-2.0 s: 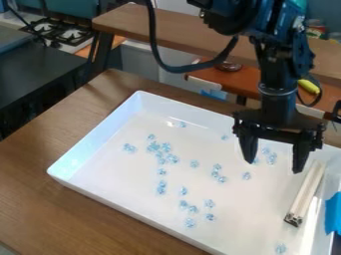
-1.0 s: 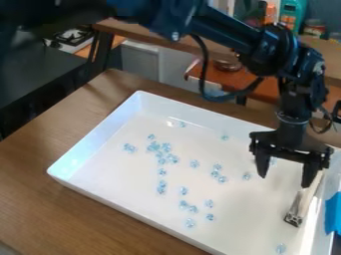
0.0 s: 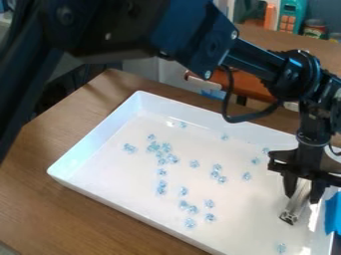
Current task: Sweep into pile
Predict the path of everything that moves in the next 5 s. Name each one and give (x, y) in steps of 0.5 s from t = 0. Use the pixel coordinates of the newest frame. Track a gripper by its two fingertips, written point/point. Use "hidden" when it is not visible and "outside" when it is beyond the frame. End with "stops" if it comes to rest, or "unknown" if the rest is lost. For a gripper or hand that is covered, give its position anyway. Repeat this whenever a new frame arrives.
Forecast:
silver metal bar: (303, 192) (296, 190) (268, 177) (248, 168) (210, 156) (178, 151) (145, 146) (134, 151) (176, 164) (239, 192) (271, 215)
blue translucent beads: (194, 172) (194, 172) (193, 172) (189, 171) (180, 169) (164, 165) (149, 162) (142, 160) stops
black robot gripper: (290, 197)/(313, 203) (285, 195)/(306, 200) (256, 180)/(276, 184) (236, 172)/(255, 175) (200, 159)/(217, 162) (167, 153)/(183, 156) (135, 148)/(150, 150) (121, 153)/(137, 155) (166, 166)/(182, 166) (227, 194)/(247, 195) (259, 216)/(282, 218)

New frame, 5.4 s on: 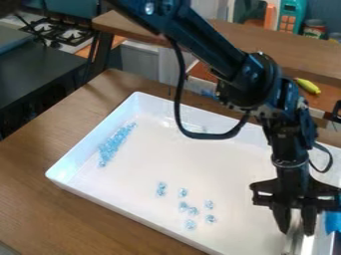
silver metal bar: (296, 233) (281, 227) (246, 211) (184, 183) (136, 166) (110, 158) (143, 157) (208, 184) (215, 199) (168, 189) (145, 168)
blue translucent beads: (142, 160) (142, 160) (140, 159) (134, 156) (122, 152) (107, 153) (107, 157) stops
black robot gripper: (285, 233)/(309, 236) (269, 229)/(293, 232) (234, 213)/(256, 216) (174, 184)/(192, 188) (126, 165)/(142, 170) (98, 160)/(114, 165) (131, 159)/(148, 162) (197, 186)/(216, 189) (202, 201)/(222, 207) (153, 191)/(172, 196) (130, 171)/(148, 174)

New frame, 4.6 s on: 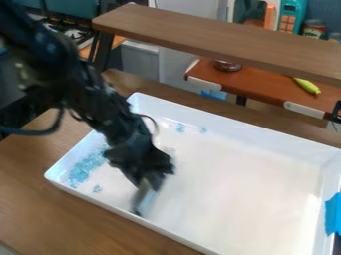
silver metal bar: (153, 184) (143, 164) (133, 145) (181, 140) (196, 145) (184, 139) (164, 140) (134, 141) (144, 142) (174, 159) (160, 173)
blue translucent beads: (105, 156) (104, 156) (104, 156) (104, 156) (104, 156) (103, 156) (102, 155) (100, 155) stops
black robot gripper: (139, 186)/(156, 191) (128, 167)/(146, 170) (118, 147)/(135, 149) (169, 143)/(186, 145) (186, 149)/(202, 151) (176, 142)/(192, 144) (156, 143)/(172, 143) (126, 142)/(141, 142) (134, 143)/(151, 143) (160, 162)/(178, 163) (146, 175)/(164, 179)

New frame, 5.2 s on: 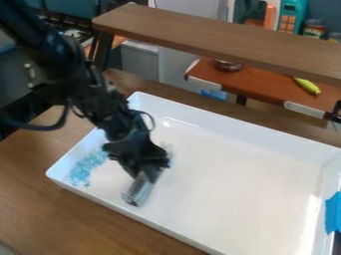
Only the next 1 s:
silver metal bar: (149, 177) (132, 166) (150, 156)
black robot gripper: (135, 178)/(153, 183) (120, 167)/(136, 171) (139, 156)/(157, 160)

